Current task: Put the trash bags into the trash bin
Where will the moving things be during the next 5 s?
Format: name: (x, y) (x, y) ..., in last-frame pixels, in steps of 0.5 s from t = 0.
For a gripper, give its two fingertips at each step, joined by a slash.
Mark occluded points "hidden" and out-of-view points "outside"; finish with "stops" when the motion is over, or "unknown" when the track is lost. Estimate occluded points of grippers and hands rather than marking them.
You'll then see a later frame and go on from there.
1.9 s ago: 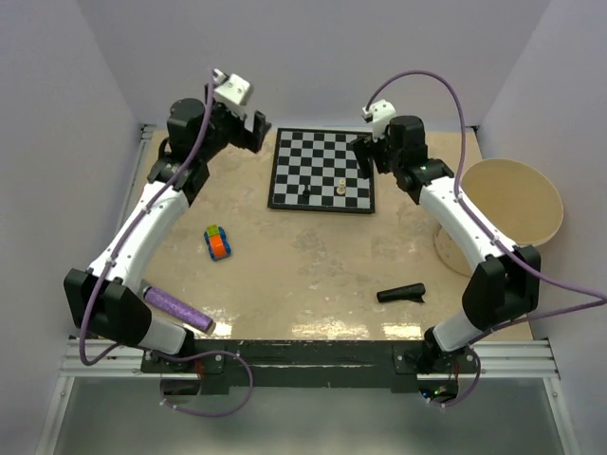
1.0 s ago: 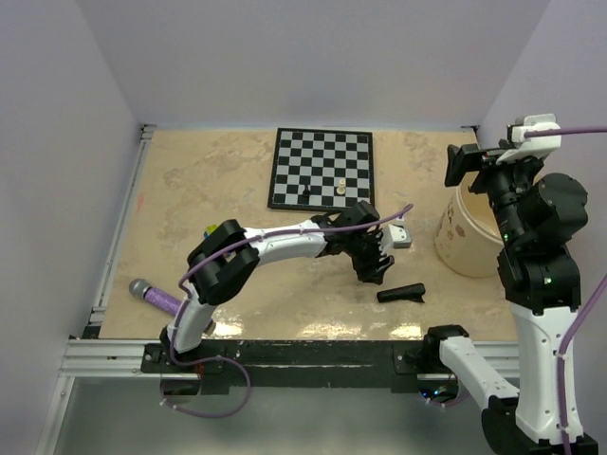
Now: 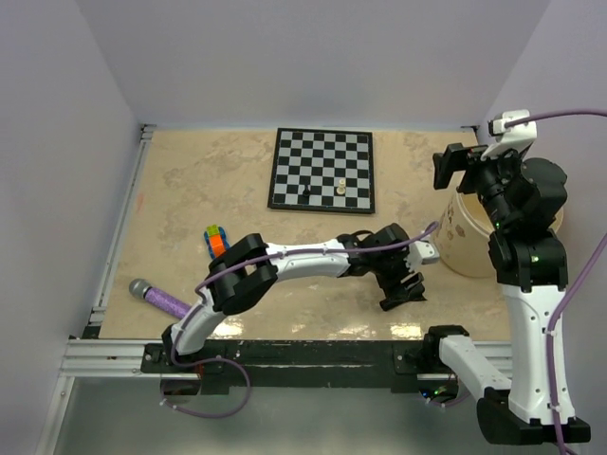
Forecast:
black trash bag roll: (403, 297) (399, 284) (331, 244) (335, 263) (335, 263) (335, 263) (334, 262) (332, 260) (335, 258) (308, 238) (296, 220)
robot's left gripper: (399, 279)/(407, 298) (395, 283)/(396, 284) (328, 246)/(329, 246) (309, 235)/(321, 241) (278, 215)/(292, 223) (271, 207)/(285, 213) (268, 213)/(282, 219) (268, 215)/(281, 221) (267, 218)/(281, 225) (267, 226)/(289, 234) (267, 229)/(286, 231)
robot's right gripper: (437, 153)/(481, 147) (424, 163)/(464, 152) (378, 193)/(400, 181) (351, 228)/(363, 221) (347, 242)/(356, 240) (344, 257)/(352, 256) (343, 255)/(348, 255) (339, 247)/(346, 248) (346, 242)/(346, 242) (317, 217)/(317, 217) (313, 172)/(313, 172)

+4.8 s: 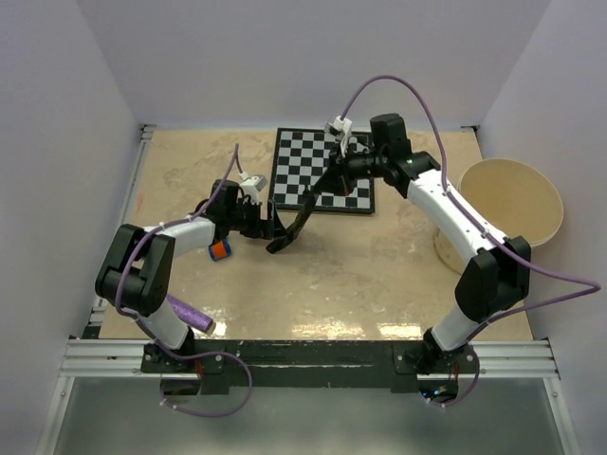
black trash bag roll: (295, 225) (298, 209) (302, 198) (313, 201) (326, 216) (325, 239) (317, 260) (314, 265) (312, 263) (304, 252) (302, 252)
robot's left gripper: (267, 230)/(287, 233) (271, 227)/(286, 228) (268, 227)/(283, 228) (269, 229)/(282, 231) (283, 236)/(284, 236) (264, 248)/(265, 248) (258, 245)/(259, 245) (255, 243)/(256, 243) (256, 230)/(256, 230) (253, 215)/(254, 215) (238, 220)/(239, 220)
robot's right gripper: (314, 188)/(314, 188) (315, 163)/(315, 163) (320, 145)/(320, 145) (342, 141)/(342, 141) (381, 169)/(381, 169) (393, 220)/(393, 220) (392, 252)/(395, 239) (331, 230)/(337, 208) (293, 230)/(299, 206) (279, 240)/(283, 218) (295, 247)/(295, 247)

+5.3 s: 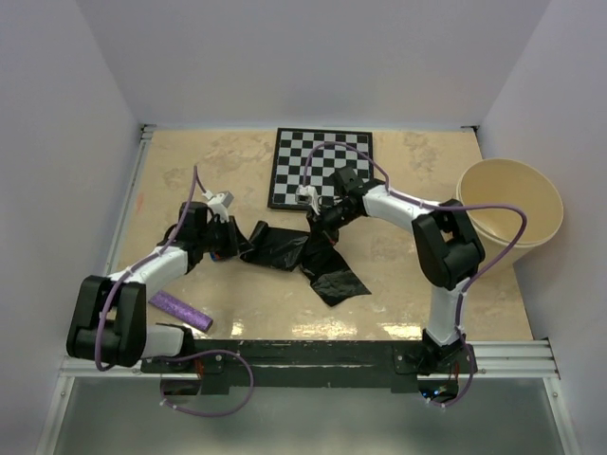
black trash bag roll: (305, 258) (313, 266) (334, 262) (324, 250) (317, 243) (314, 238) (310, 234) (309, 232) (311, 233) (321, 249) (331, 262)
robot's left gripper: (250, 247)/(252, 246) (254, 250)/(265, 249) (269, 247)/(280, 248) (279, 247)/(289, 249) (280, 247)/(289, 249) (280, 248)/(288, 249) (280, 247)/(288, 249) (280, 247)/(288, 248) (280, 247)/(289, 248) (292, 251)/(300, 255) (300, 253)/(303, 254)
robot's right gripper: (306, 252)/(307, 252) (315, 262)/(315, 262) (320, 253)/(320, 253) (317, 243)/(317, 243) (312, 232)/(312, 232) (310, 227)/(310, 227) (306, 218)/(306, 218) (305, 215)/(305, 215) (310, 212)/(310, 211) (332, 234)/(332, 234) (358, 248)/(358, 246)

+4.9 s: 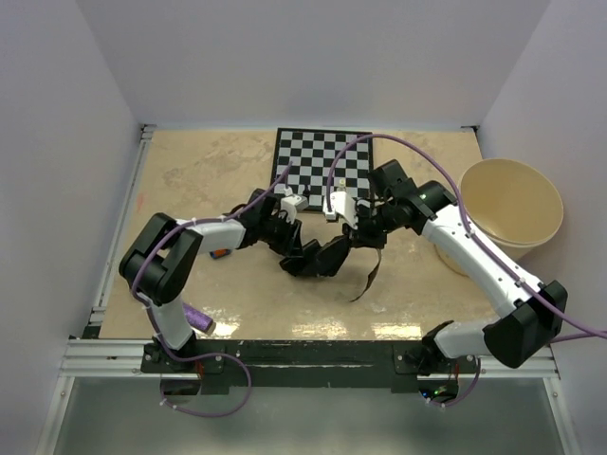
black trash bag roll: (329, 259) (343, 283) (327, 254) (324, 246) (321, 241) (321, 241) (321, 242) (321, 241) (321, 240) (322, 236) (321, 232)
robot's left gripper: (298, 252)/(303, 255) (304, 254)/(305, 255) (282, 199)/(283, 201) (277, 187)/(279, 189) (276, 189)/(278, 191) (277, 190)/(278, 192) (277, 187)/(281, 196) (281, 190)/(282, 193) stops
robot's right gripper: (354, 245)/(354, 244) (373, 260)/(372, 241) (335, 206)/(344, 184) (300, 197)/(305, 175) (289, 194)/(291, 173) (284, 189)/(284, 188) (280, 184)/(280, 182) (282, 186)/(282, 184) (296, 187)/(298, 169) (291, 188)/(292, 179) (290, 185)/(290, 185)

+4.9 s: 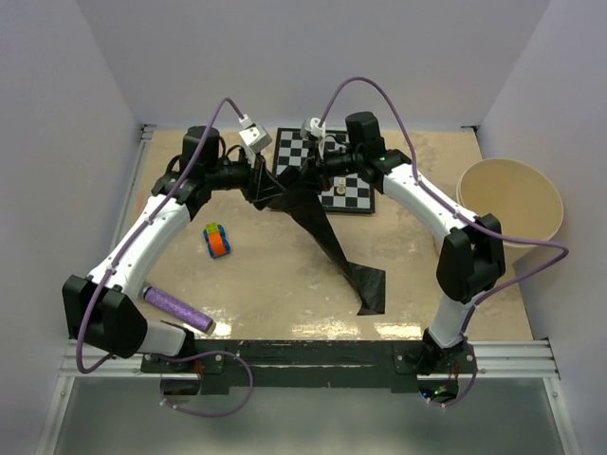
black trash bag roll: (322, 234) (318, 228) (300, 210) (297, 208) (294, 208) (293, 207) stops
robot's left gripper: (284, 187)/(285, 189) (276, 174)/(278, 175) (255, 169)/(257, 169) (249, 163)/(250, 163) (250, 162)/(251, 163) (251, 162)/(251, 163) (250, 160)/(251, 161) (247, 158)/(248, 159) stops
robot's right gripper: (290, 186)/(290, 185) (282, 173)/(282, 173) (287, 182)/(287, 181) (274, 173)/(281, 150) (259, 176)/(263, 157) (251, 180)/(249, 162) (251, 181)/(251, 170) (252, 174)/(252, 165) (248, 177)/(248, 170) (247, 171)/(246, 167) (249, 171)/(249, 171)

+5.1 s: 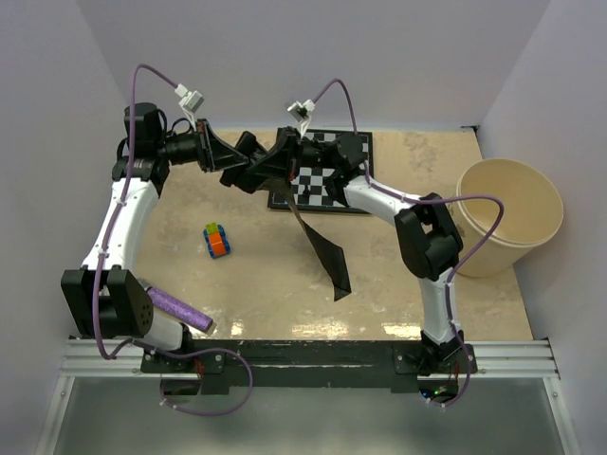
black trash bag roll: (290, 204) (284, 201) (270, 193) (249, 192) (256, 176) (231, 160) (221, 166) (226, 173) (226, 173) (226, 176) (230, 179)
robot's left gripper: (245, 156)/(246, 157) (246, 147)/(246, 148) (241, 139)/(241, 140) (232, 142)/(232, 142) (209, 114)/(210, 115) (199, 111)/(201, 112) (203, 128)/(204, 130) (205, 132)/(206, 134) stops
robot's right gripper: (249, 170)/(249, 170) (244, 157)/(244, 157) (236, 144)/(236, 144) (232, 138)/(232, 138) (272, 146)/(268, 122) (233, 139)/(234, 107) (224, 138)/(224, 108) (209, 153)/(204, 122) (204, 150)/(201, 134) (198, 147)/(198, 147) (208, 146)/(208, 146)

